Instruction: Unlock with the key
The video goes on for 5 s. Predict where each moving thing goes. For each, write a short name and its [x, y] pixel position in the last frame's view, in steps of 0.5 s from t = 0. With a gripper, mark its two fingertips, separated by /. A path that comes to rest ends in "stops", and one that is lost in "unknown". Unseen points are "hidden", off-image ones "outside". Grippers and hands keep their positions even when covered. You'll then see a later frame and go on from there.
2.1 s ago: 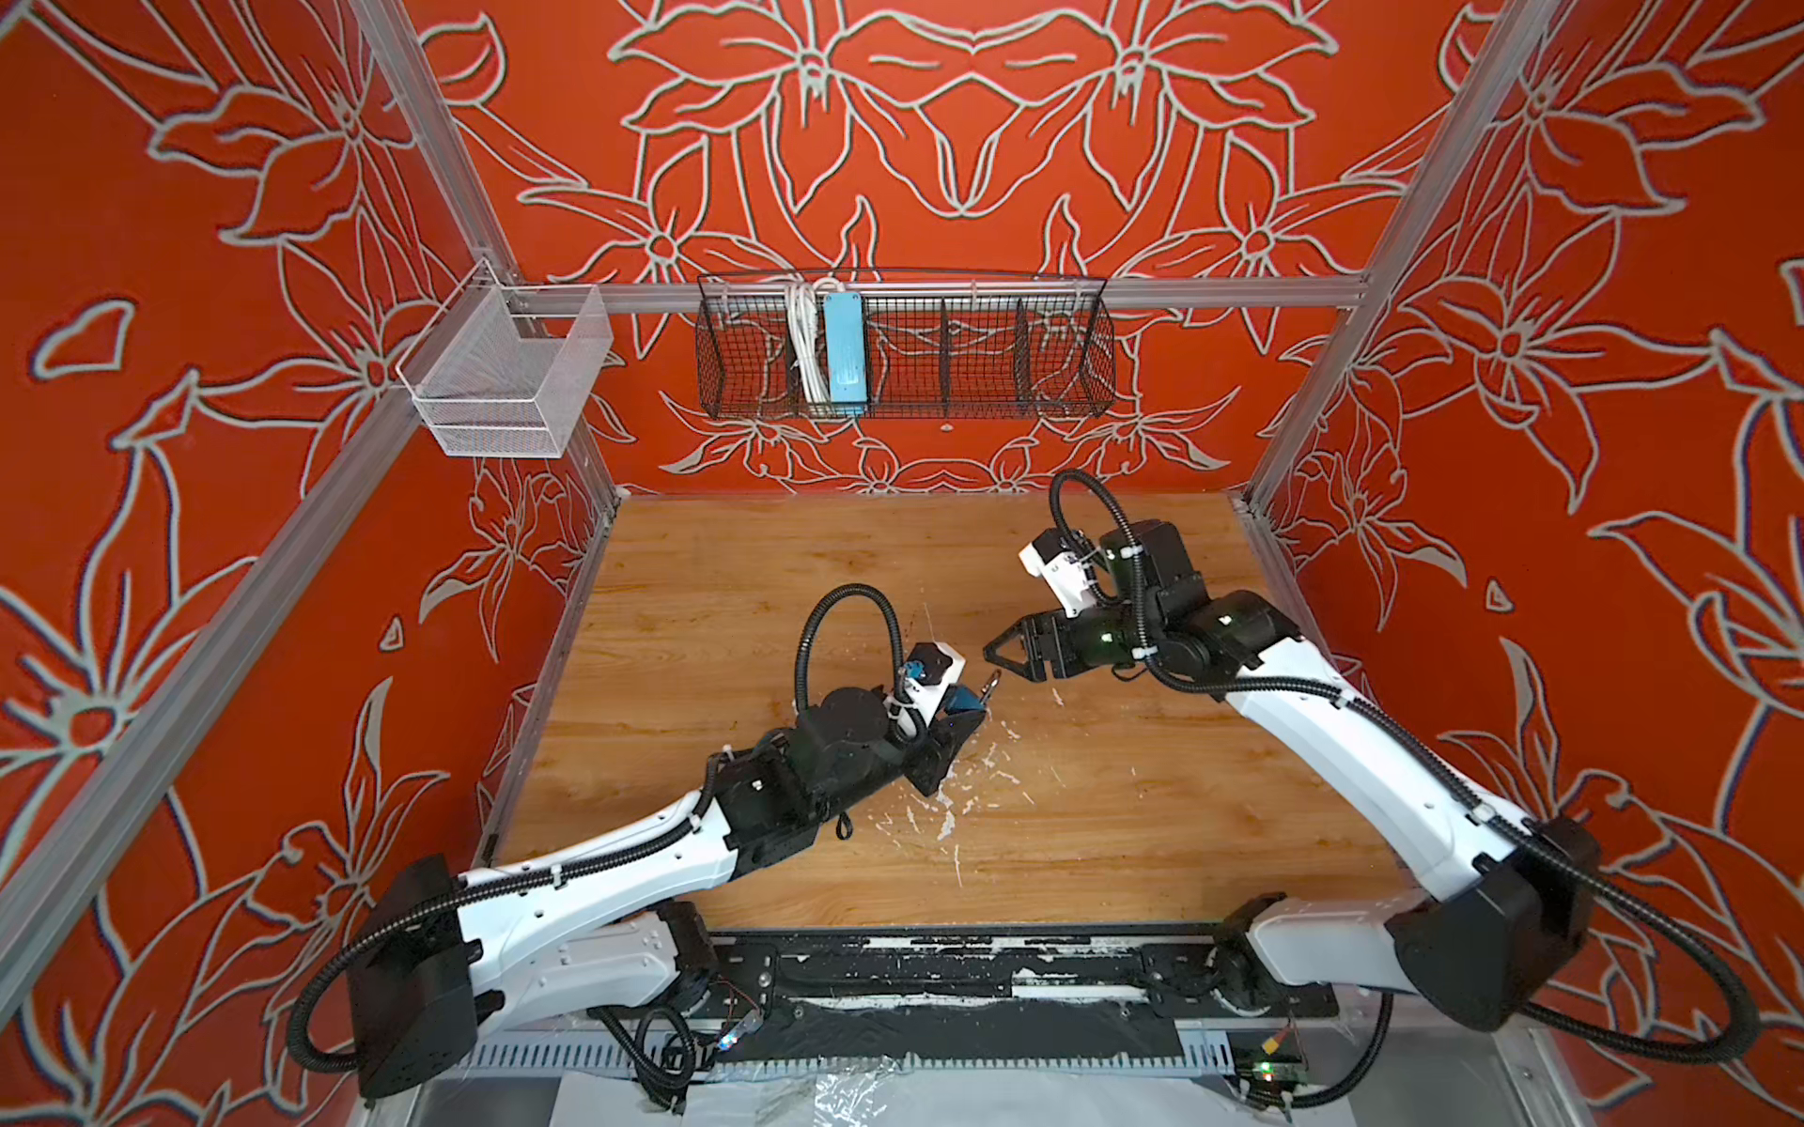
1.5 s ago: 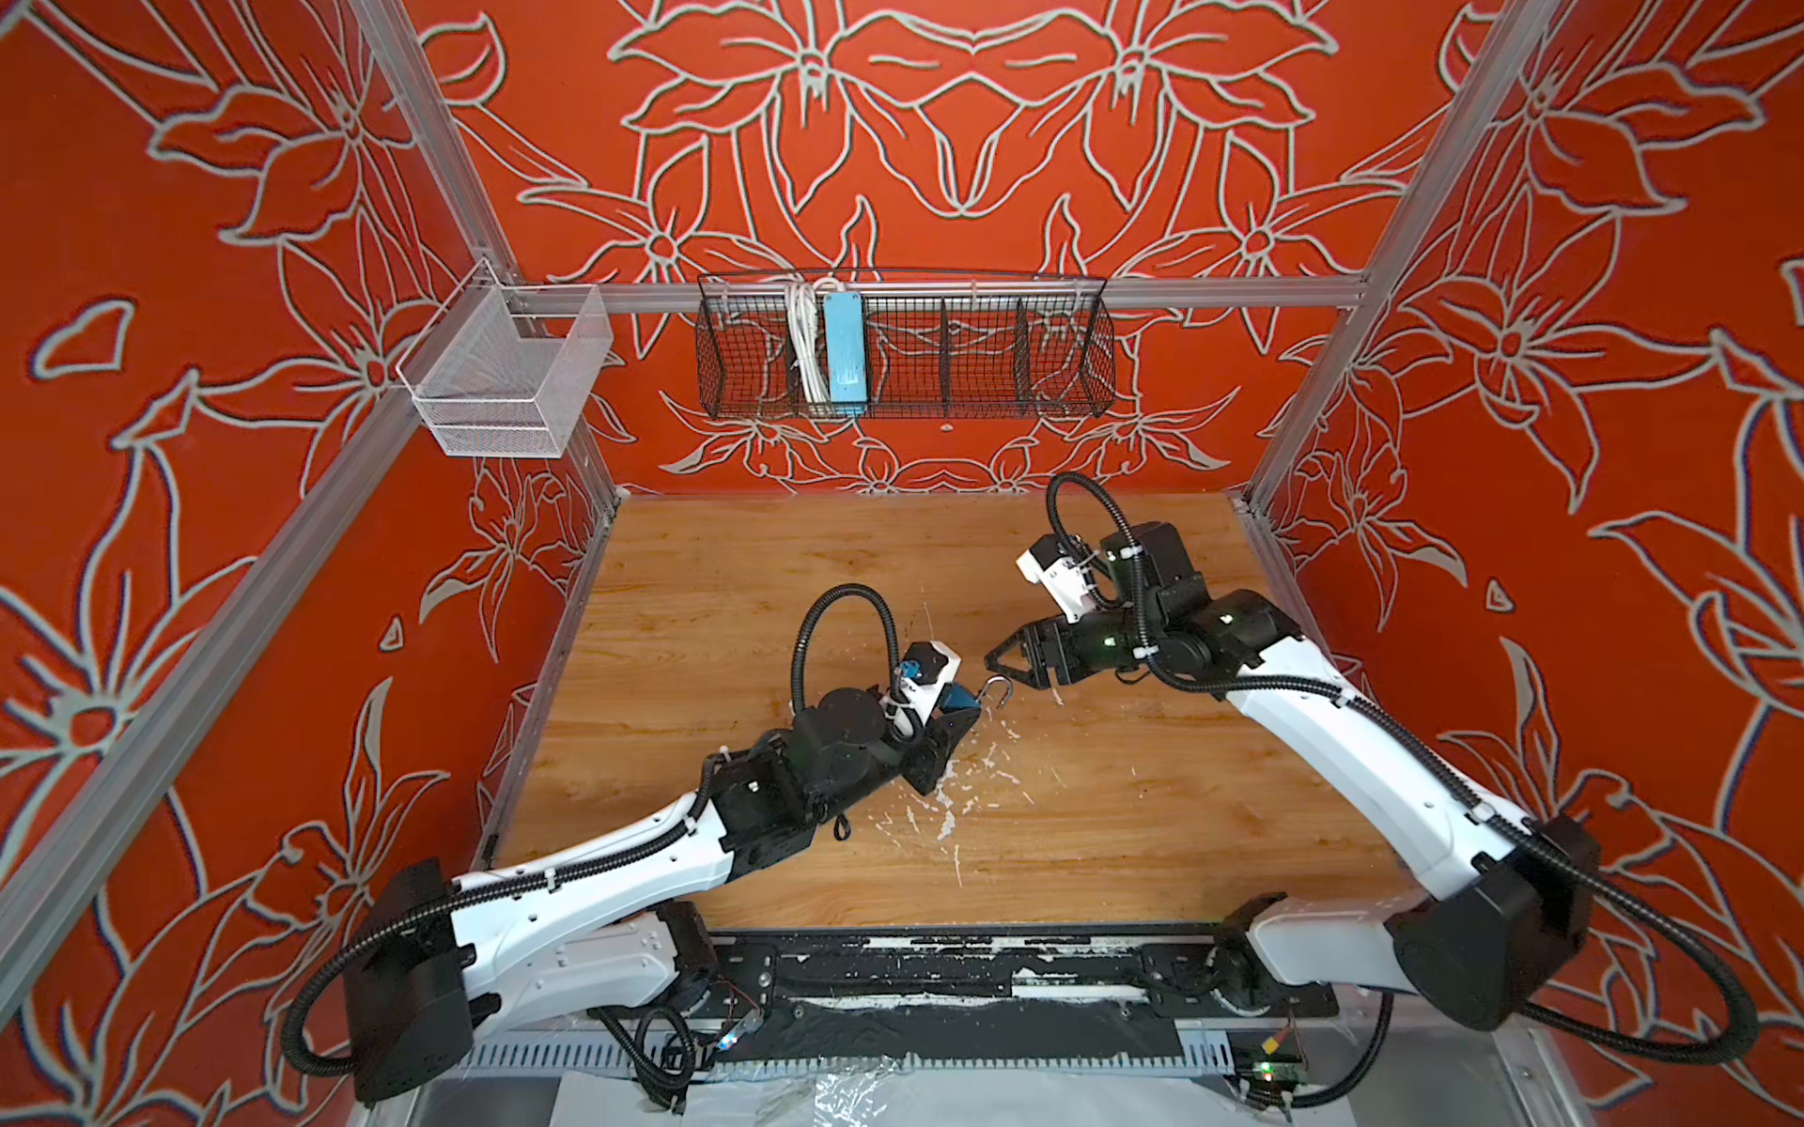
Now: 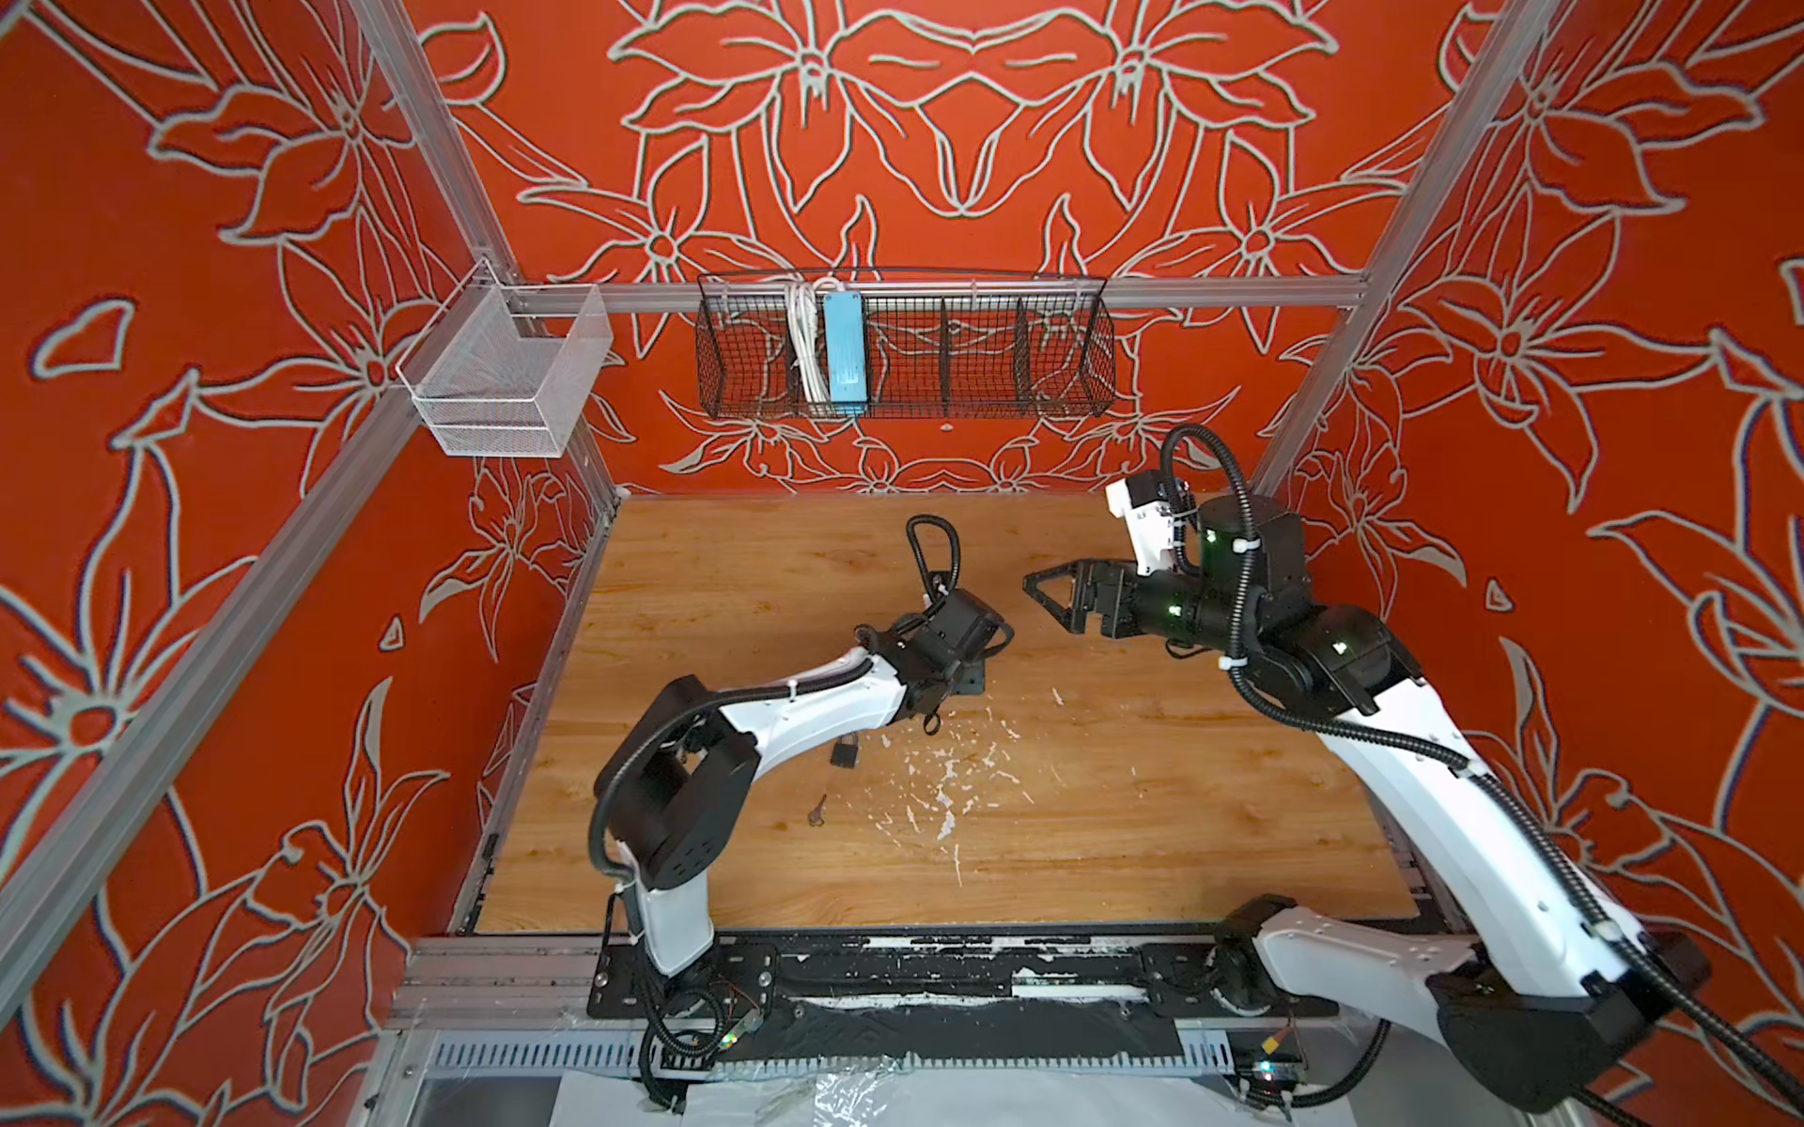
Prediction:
robot's left gripper: [941, 657]/[966, 657] [933, 680]/[956, 678] [929, 692]/[959, 688] [912, 683]/[963, 673] [823, 698]/[880, 675] [740, 750]/[804, 718] [701, 790]/[767, 748] [683, 806]/[748, 761] stops
robot's right gripper: [1027, 582]/[1079, 580] [1014, 565]/[1059, 570] [1006, 557]/[1047, 565] [1005, 559]/[1045, 565] [964, 628]/[1004, 616] [887, 776]/[916, 738] [838, 843]/[850, 810] [816, 841]/[822, 816] [809, 832]/[814, 813] [809, 829]/[813, 813] [808, 814]/[808, 812]

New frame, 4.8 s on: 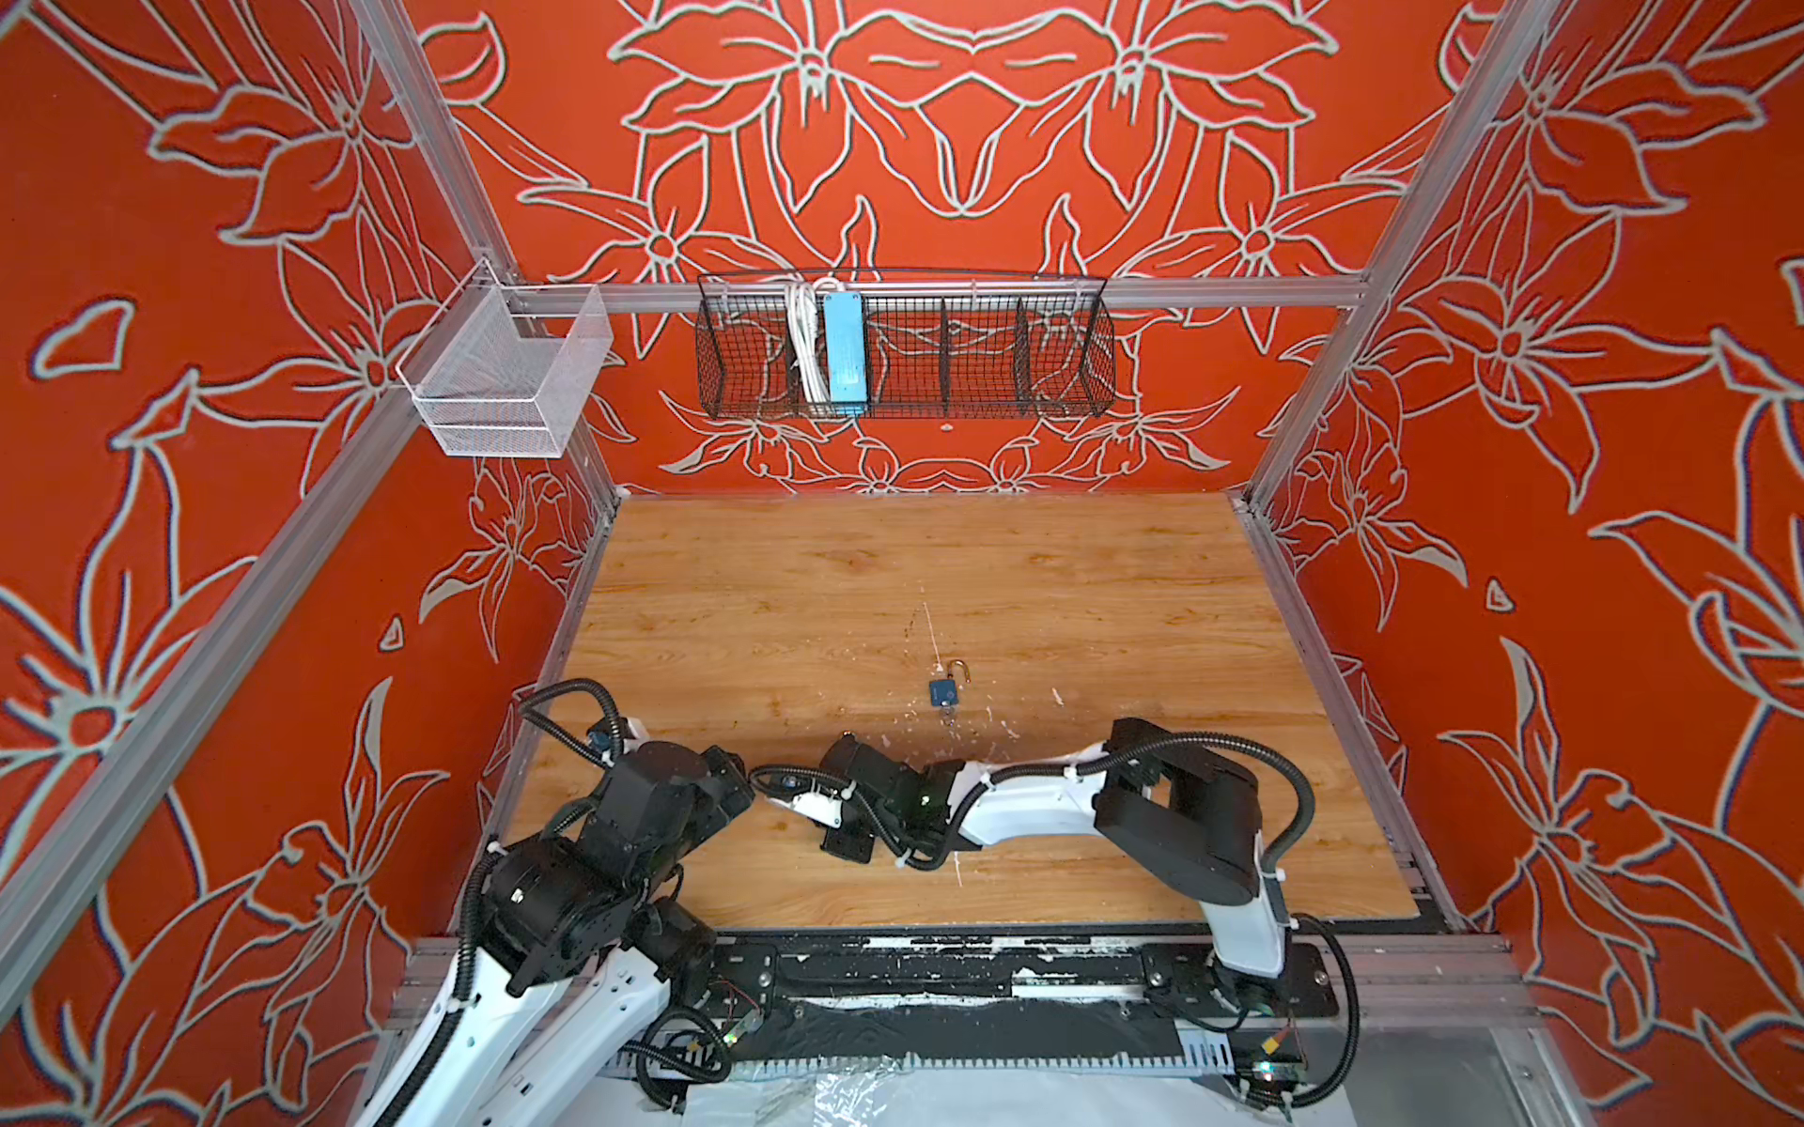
small silver key: hidden hidden [831, 779] [872, 743] [910, 709] [877, 700] [853, 696] [845, 696] [853, 698] stops
robot's left gripper: [673, 810]/[739, 762] [673, 810]/[738, 762] [679, 799]/[743, 751] [732, 743]/[791, 715] [798, 725]/[837, 685] [841, 717]/[856, 657] [868, 707]/[871, 643] [868, 696]/[867, 641] [859, 687]/[857, 648] [853, 684]/[851, 660] [850, 682]/[849, 668]
robot's right gripper: [810, 820]/[812, 813] [811, 810]/[811, 809] [833, 764]/[834, 762] [889, 714]/[890, 713] [917, 706]/[918, 705] [884, 704]/[885, 703] [849, 692]/[850, 690] [846, 700]/[847, 699] [863, 703]/[864, 702] stops

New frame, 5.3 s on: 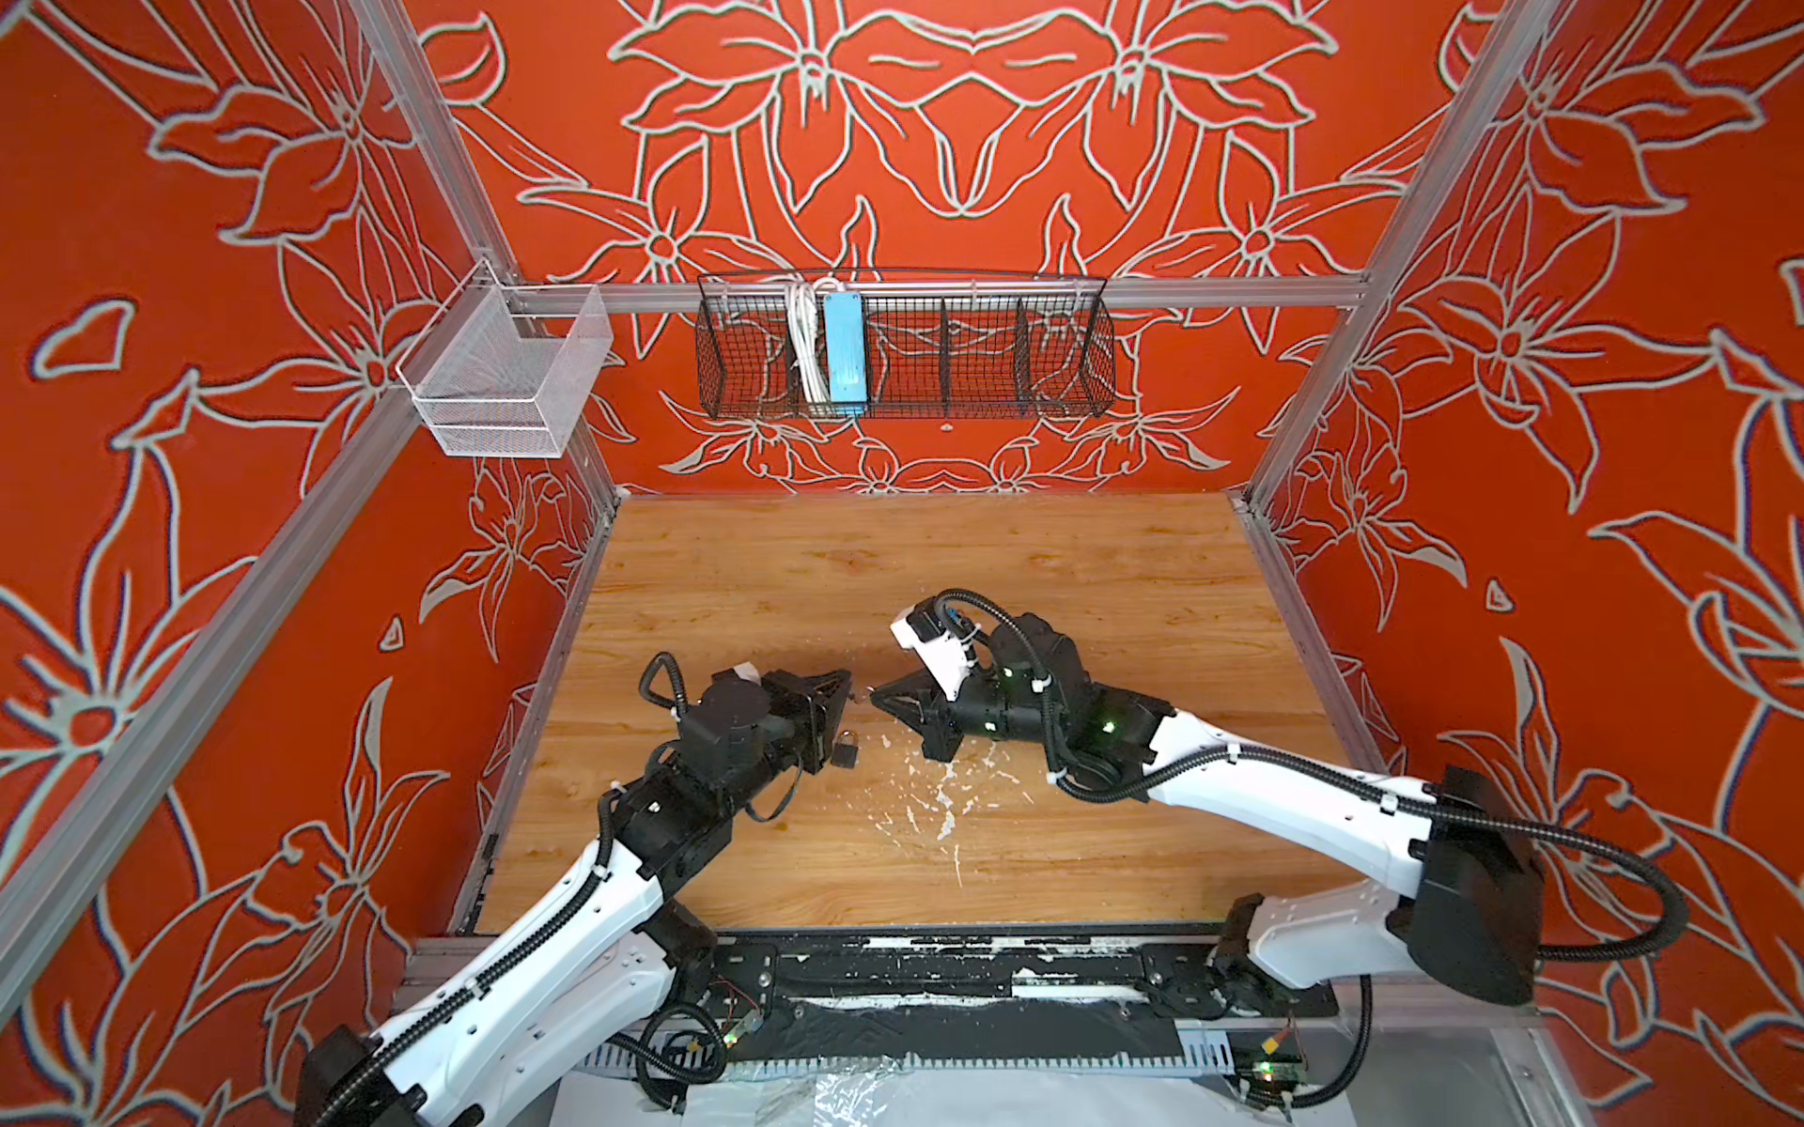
small silver key: [860, 693] [862, 690] [875, 675] [908, 652] [926, 646] [930, 645] [935, 645] [936, 645] [938, 645] [962, 661] [974, 715]
robot's left gripper: [849, 680]/[848, 674] [851, 675]/[851, 674] [864, 658]/[864, 656] [903, 638]/[904, 638] [930, 631]/[930, 631] [938, 620]/[939, 620] [944, 612]/[945, 612] [946, 610]/[947, 610] [947, 610]/[947, 610] [889, 638]/[920, 632] [822, 730]/[881, 705]
robot's right gripper: [872, 699]/[873, 698] [876, 701]/[878, 699] [904, 705]/[926, 678] [943, 711]/[963, 695] [944, 679]/[951, 673] [938, 664]/[945, 660] [934, 662]/[937, 661] [935, 656]/[935, 656] [938, 654]/[938, 654] [967, 673]/[968, 673] [980, 728]/[981, 728]

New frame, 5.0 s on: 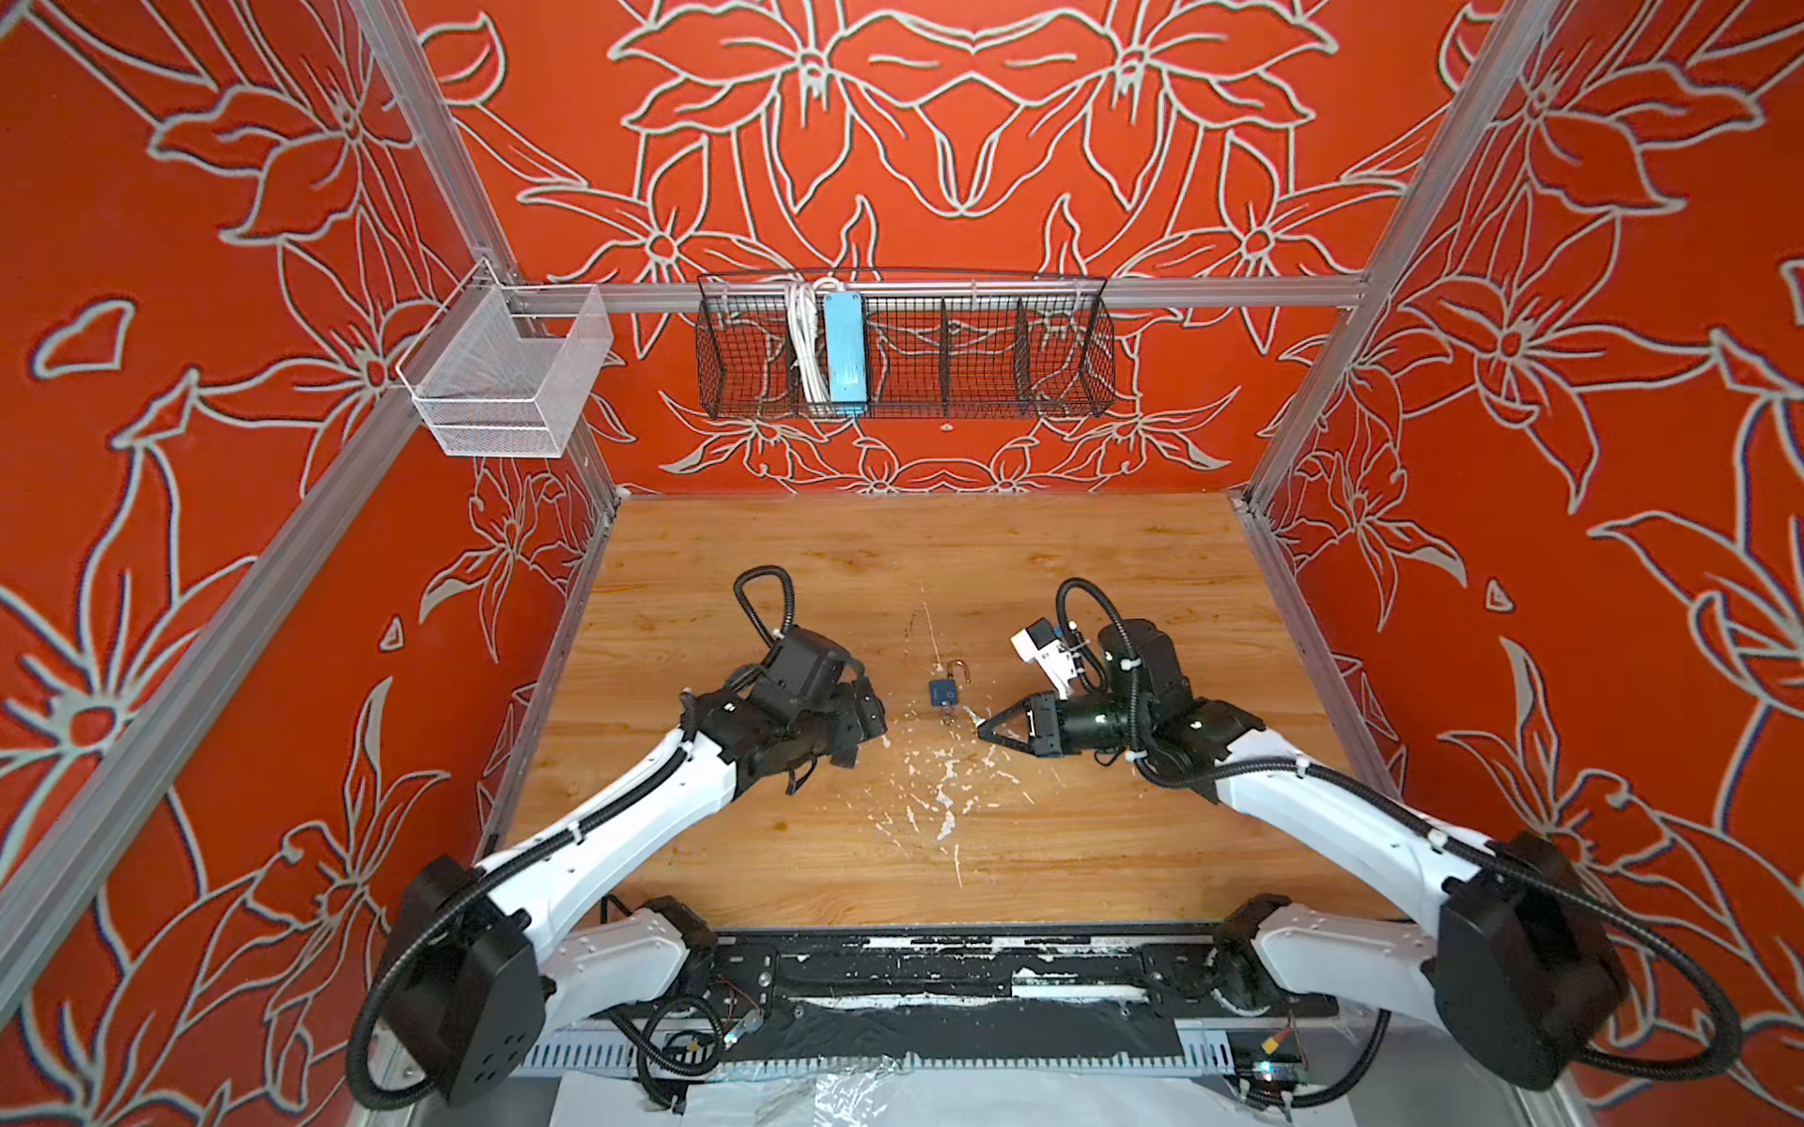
small silver key: [975, 718] [961, 740] [956, 742] [953, 736] [953, 733] [953, 733] [953, 735] [953, 735] [950, 741] [944, 751] [935, 755]
robot's left gripper: [821, 734]/[881, 709] [820, 758]/[880, 741] [832, 762]/[884, 750] [847, 766]/[887, 753] [838, 765]/[876, 746] [837, 765]/[869, 745] [843, 764]/[871, 746] [844, 762]/[865, 748] [846, 757]/[863, 746] [861, 746]/[879, 733] [889, 746]/[906, 731]
robot's right gripper: [980, 732]/[981, 732] [969, 759]/[970, 759] [962, 757]/[963, 758] [962, 751]/[964, 752] [962, 750]/[963, 750] [962, 750]/[963, 750] [961, 753]/[962, 753] [960, 753]/[961, 753] [959, 753]/[961, 754] [953, 763]/[955, 763] [942, 767]/[943, 768]

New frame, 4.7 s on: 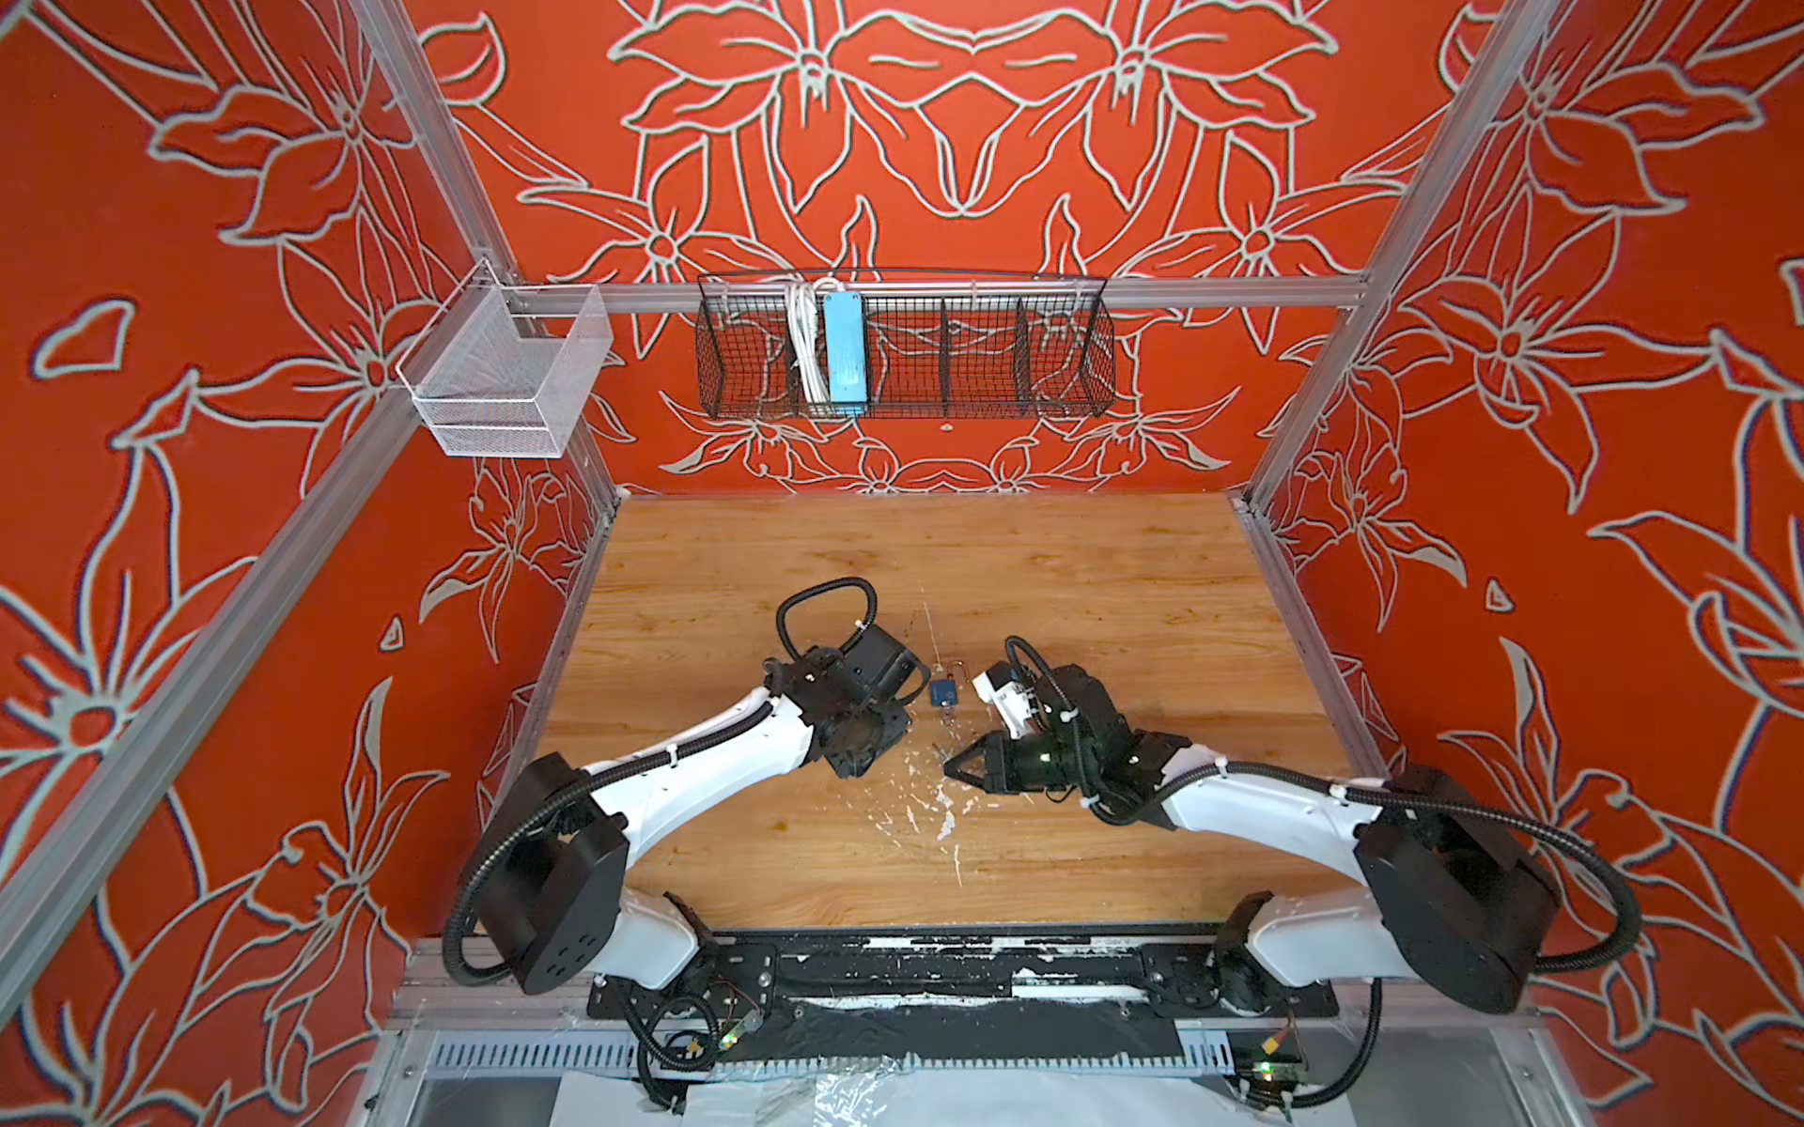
robot's left gripper: [873, 743]/[890, 729] [896, 745]/[913, 731] [901, 741]/[919, 727] [906, 739]/[923, 724] stops

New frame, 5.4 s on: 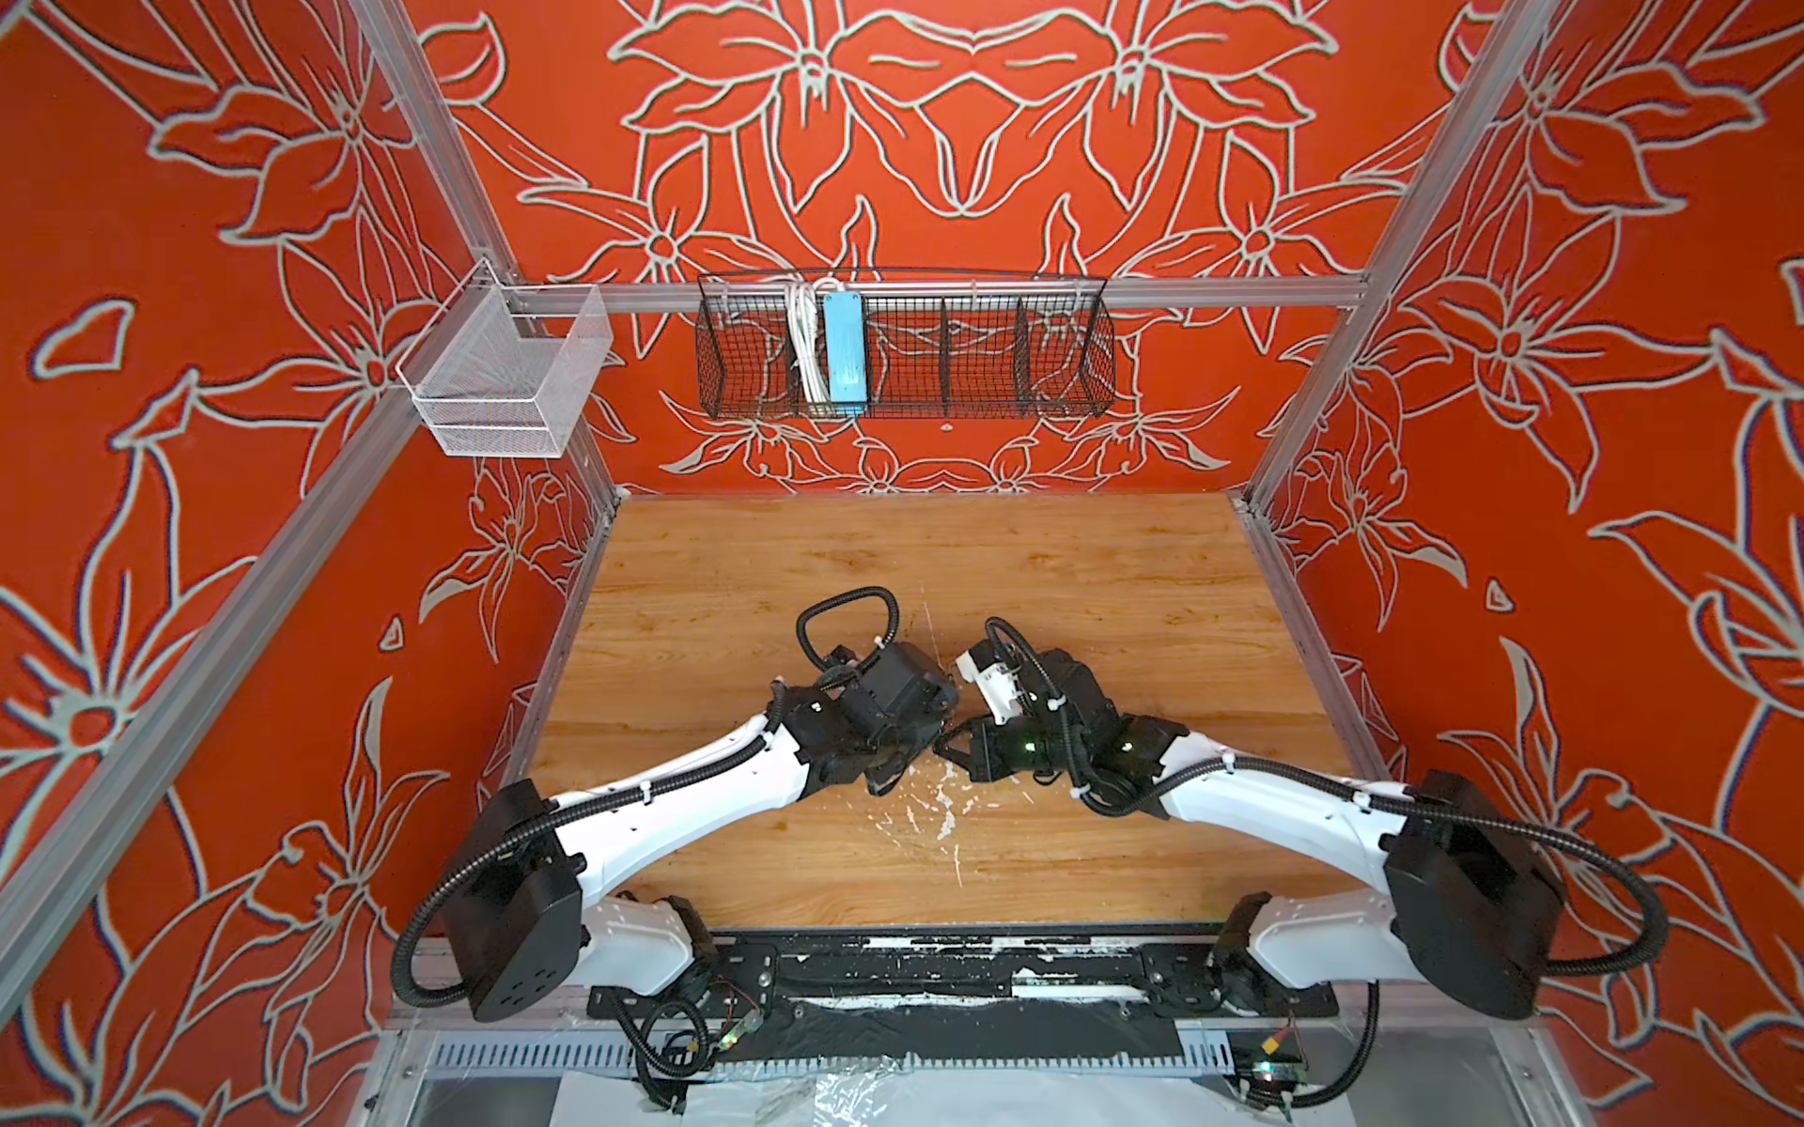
robot's left gripper: [920, 736]/[936, 721] [927, 731]/[941, 715] [923, 727]/[937, 710] [908, 719]/[922, 702] [907, 717]/[921, 699] [903, 712]/[917, 696] [898, 708]/[912, 691] [899, 706]/[913, 690] [895, 702]/[908, 685] [888, 680]/[899, 662] [893, 678]/[905, 662]
robot's right gripper: [933, 747]/[935, 746] [939, 738]/[941, 737] [933, 733]/[938, 732] [931, 729]/[940, 725] [928, 730]/[930, 730] [926, 727]/[928, 726] [923, 718]/[933, 716] [913, 711]/[919, 710] [905, 704]/[907, 704] [894, 682]/[894, 683] [904, 685]/[905, 685]

